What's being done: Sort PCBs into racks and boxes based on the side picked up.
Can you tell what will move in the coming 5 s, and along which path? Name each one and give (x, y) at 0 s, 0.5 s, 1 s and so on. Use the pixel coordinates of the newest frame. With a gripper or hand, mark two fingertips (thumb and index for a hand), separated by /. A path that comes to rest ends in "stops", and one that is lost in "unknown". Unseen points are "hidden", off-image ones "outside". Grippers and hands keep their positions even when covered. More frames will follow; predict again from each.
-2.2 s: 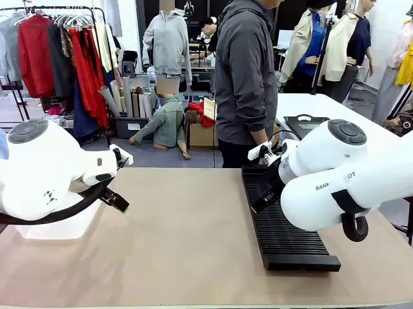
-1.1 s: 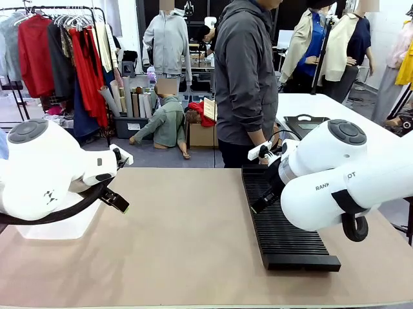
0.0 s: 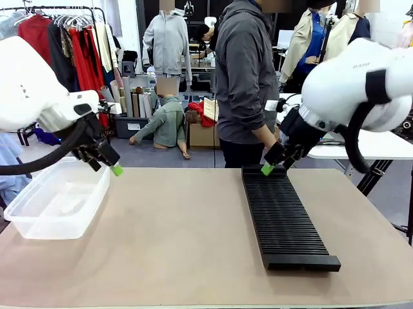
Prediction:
black tray: (316, 129) (316, 129) (314, 124) (297, 123) (254, 132) (211, 141) (190, 149) (194, 151) (193, 149) (189, 146) (189, 146)
green circuit board: hidden hidden hidden (289, 127) (237, 135) (191, 143) (172, 150) (177, 147) (177, 144) (174, 147) (173, 154)
green circuit board: hidden hidden hidden (297, 120) (264, 131) (225, 141) (206, 149) (210, 151) (209, 149) (206, 146) (205, 146)
hand on the left: (282, 150)/(279, 157) (314, 133)/(311, 140) (317, 130)/(311, 136) (284, 129)/(277, 135) (216, 127)/(210, 132) (181, 131)/(168, 134) (179, 142)/(160, 147) (179, 142)/(166, 143) (176, 135)/(164, 137) (174, 136)/(165, 139) (174, 140)/(165, 143)
hand on the right: outside outside outside (305, 109)/(300, 113) (286, 123)/(283, 129) (251, 134)/(252, 142) (233, 142)/(234, 151) (237, 145)/(239, 154) (228, 145)/(237, 152) (224, 142)/(234, 149) (224, 141)/(233, 148)
robot's left gripper: (120, 173)/(101, 169) (110, 156)/(96, 166) (75, 118)/(72, 142) (57, 114)/(60, 139) (50, 118)/(54, 142) (52, 118)/(55, 142) (51, 118)/(55, 142) (52, 119)/(56, 143) (50, 119)/(56, 144) (48, 117)/(55, 142) (66, 119)/(73, 144)
robot's right gripper: (285, 168)/(265, 171) (296, 153)/(281, 145) (332, 134)/(328, 115) (351, 134)/(355, 111) (351, 136)/(359, 113) (352, 137)/(359, 114) (352, 137)/(359, 114) (348, 143)/(356, 117) stops

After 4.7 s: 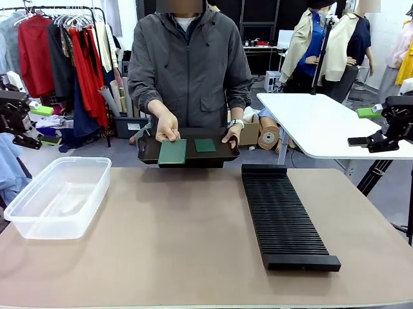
black tray: (188, 145) (189, 146) (190, 148) (195, 149) (201, 151) stops
green circuit board: (172, 152) (173, 155) (171, 156) (170, 159) (165, 165) (165, 168) (165, 172) (165, 172) (165, 170) stops
green circuit board: (205, 145) (205, 146) (207, 147) (212, 149) (218, 152) stops
hand on the left: (174, 139)/(165, 141) (174, 141)/(165, 144) (173, 143)/(164, 145) (172, 145)/(163, 147) (167, 151)/(159, 152) (167, 154)/(159, 155) (167, 158)/(158, 158) (166, 158)/(158, 158) (166, 157)/(157, 157) (165, 155)/(157, 155) (164, 149)/(158, 152)
hand on the right: (223, 141)/(233, 147) (224, 142)/(233, 148) (225, 143)/(235, 149) (231, 145)/(241, 152) (237, 147)/(247, 154) (237, 148)/(248, 156) (237, 150)/(248, 157) (237, 149)/(248, 157) (237, 148)/(248, 156) stops
robot's left gripper: (52, 115)/(59, 141) (78, 125)/(85, 148) (107, 136)/(112, 157) (131, 147)/(135, 168) (146, 148)/(150, 168) (158, 153)/(160, 174) (161, 157)/(163, 175) (165, 163)/(166, 172) (166, 167)/(166, 167) stops

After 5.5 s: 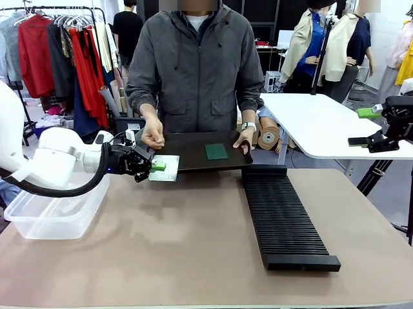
black tray: (199, 152) (194, 149) (193, 146) (193, 147) (193, 147) (199, 148) (204, 146) (201, 146) (200, 146) stops
green circuit board: (165, 168) (164, 168) (164, 169) (164, 168) (152, 166) (113, 154) (83, 156) (71, 164) (69, 171) (75, 180) (77, 191)
green circuit board: (216, 151) (211, 149) (209, 146) (209, 147) (210, 148) (217, 148) (221, 147) (219, 147) (218, 147) stops
hand on the left: (162, 142)/(159, 147) (150, 146)/(144, 147) (146, 145)/(138, 146) (145, 144)/(138, 145) (146, 144)/(138, 146) (152, 144)/(146, 146) (158, 142)/(152, 144) (156, 141)/(150, 144) (155, 141)/(149, 144) stops
hand on the right: (234, 146)/(245, 153) (229, 144)/(239, 151) (227, 141)/(237, 148) (228, 142)/(237, 148) (229, 143)/(238, 150) (236, 144)/(245, 151) (241, 144)/(250, 151) (238, 144)/(247, 150) (237, 143)/(246, 150) (238, 141)/(247, 148) (223, 136)/(236, 144)
robot's left gripper: (166, 168)/(166, 168) (166, 168)/(166, 168) (166, 168)/(166, 168) (166, 168)/(166, 168) (156, 168)/(156, 168) (116, 153)/(116, 154) (84, 153)/(84, 153) (68, 164)/(67, 164) (73, 166)/(72, 166) (78, 180)/(78, 180) (81, 190)/(80, 190)

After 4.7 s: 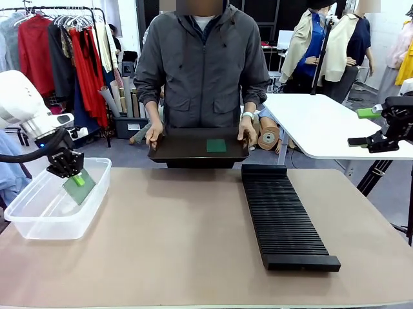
black tray: (199, 145) (196, 146) (196, 147) (195, 148) (194, 148) (194, 148) (194, 148) (194, 148) (193, 148) (191, 147) (187, 146)
green circuit board: (79, 186) (76, 194) (77, 198) (76, 204) (76, 207) stops
green circuit board: (216, 145) (215, 147) (214, 149) (212, 149) (211, 147) (212, 145) (212, 143) (210, 140) (202, 136) (194, 138) (189, 147)
hand on the left: (153, 140)/(147, 144) (152, 142)/(146, 145) (150, 141)/(145, 145) (149, 141)/(143, 145) (149, 142)/(143, 146) (148, 142)/(143, 146) (148, 142)/(142, 146) (148, 142)/(142, 146) (148, 141)/(142, 146) (146, 141)/(141, 145) (143, 140)/(137, 144)
hand on the right: (239, 138)/(248, 146) (212, 135)/(228, 142) (203, 139)/(225, 145) (205, 142)/(224, 146) (207, 141)/(223, 144) (211, 138)/(222, 140) (212, 133)/(222, 137) (210, 131)/(220, 135) (202, 126)/(213, 132) (193, 127)/(205, 133) (187, 134)/(200, 139)
robot's left gripper: (81, 185)/(81, 185) (79, 192)/(78, 193) (82, 193)/(75, 195) (85, 185)/(68, 191) (79, 174)/(57, 180) (79, 177)/(57, 183) (80, 176)/(58, 182) (85, 153)/(71, 169) (71, 121)/(73, 147) (69, 117)/(76, 143) (69, 117)/(76, 143)

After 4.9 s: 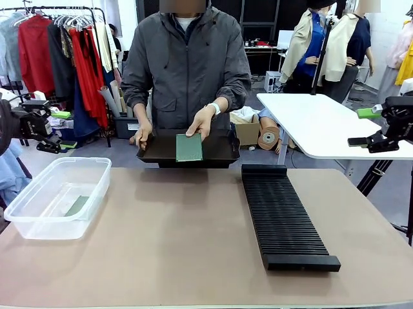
green circuit board: (189, 147) (187, 146) (185, 145) (184, 147) (186, 149) (187, 150) (183, 152) stops
hand on the right: (188, 135)/(201, 140) (186, 133)/(199, 138) (184, 132)/(197, 138) (184, 133)/(196, 139) (186, 135)/(199, 141) (187, 136)/(199, 142) (184, 137)/(196, 144) stops
robot's left gripper: (69, 117)/(76, 143) (69, 117)/(76, 144) (72, 118)/(78, 144) (95, 126)/(101, 148) (127, 135)/(132, 155) (144, 144)/(148, 162) (165, 144)/(168, 160) (179, 144)/(181, 159) (184, 145)/(185, 158) (188, 151)/(189, 157) (189, 154)/(189, 154)

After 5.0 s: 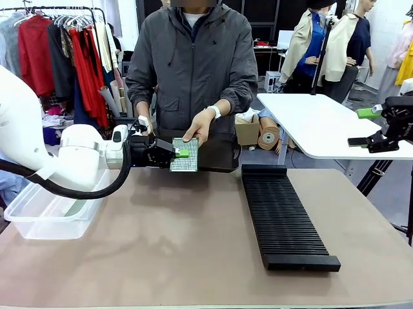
black tray: (188, 151) (188, 151) (187, 151) (186, 151) (184, 150) (183, 149) (182, 148) (182, 147) (187, 148) (192, 148) (197, 148)
green circuit board: (184, 154) (183, 156) (183, 156) (183, 156) (183, 156) (183, 155) (183, 155) (175, 148) (138, 146) (112, 144) (93, 144)
hand on the left: (148, 140)/(141, 145) (147, 140)/(140, 145) (146, 140)/(139, 145) (144, 140)/(137, 145) (143, 140)/(136, 145) (141, 140)/(134, 145) (139, 140)/(132, 144) (139, 139)/(132, 144) (142, 140)/(136, 144) (146, 139)/(141, 144) (151, 140)/(145, 144)
hand on the right: (185, 140)/(197, 146) (185, 141)/(197, 147) (185, 141)/(197, 147) (214, 135)/(220, 143) (232, 133)/(233, 142) (234, 137)/(232, 145) (236, 141)/(230, 149) (238, 142)/(230, 149) (242, 143)/(235, 151) (247, 143)/(240, 151) (252, 145)/(245, 153)
robot's left gripper: (189, 154)/(189, 154) (189, 155)/(189, 156) (189, 155)/(189, 156) (189, 155)/(189, 156) (189, 155)/(189, 156) (189, 155)/(189, 156) (188, 155)/(188, 156) (179, 147)/(179, 148) (144, 148)/(144, 149) (117, 145)/(117, 146) (98, 147)/(97, 147)

